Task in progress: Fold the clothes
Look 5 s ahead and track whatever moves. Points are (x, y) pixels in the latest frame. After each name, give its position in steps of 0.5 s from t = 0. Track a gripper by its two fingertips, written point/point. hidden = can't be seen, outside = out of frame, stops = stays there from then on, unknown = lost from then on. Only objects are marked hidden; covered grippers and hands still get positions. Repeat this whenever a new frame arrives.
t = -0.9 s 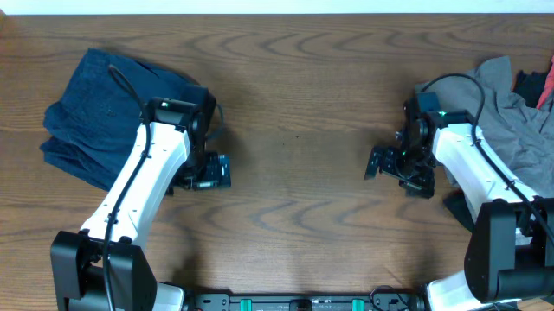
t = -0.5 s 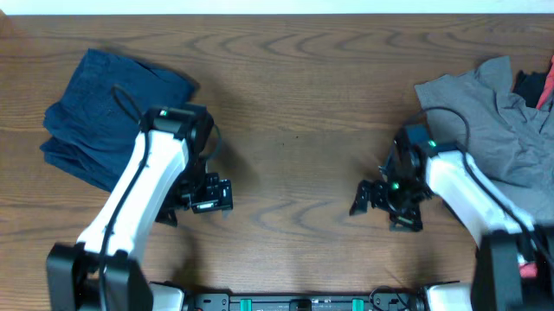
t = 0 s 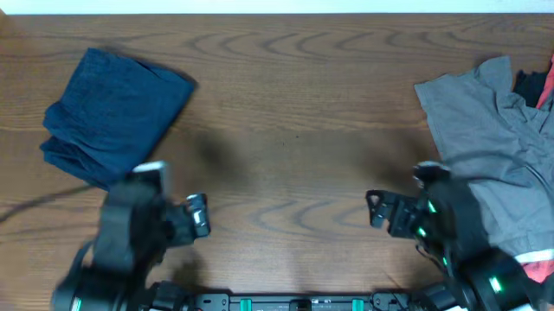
robot's left gripper: (157, 205)/(204, 198) (138, 206)/(186, 195) (137, 206)/(185, 195) (137, 206)/(185, 195) (137, 206)/(185, 195) (137, 206)/(185, 195) (137, 206)/(185, 195) (137, 206)/(185, 195) (134, 220)/(182, 208) (136, 206)/(180, 192) (144, 178)/(187, 170)
robot's right gripper: (370, 193)/(411, 199) (397, 186)/(441, 198) (398, 187)/(442, 200) (405, 188)/(450, 196) (395, 175)/(440, 171) stops

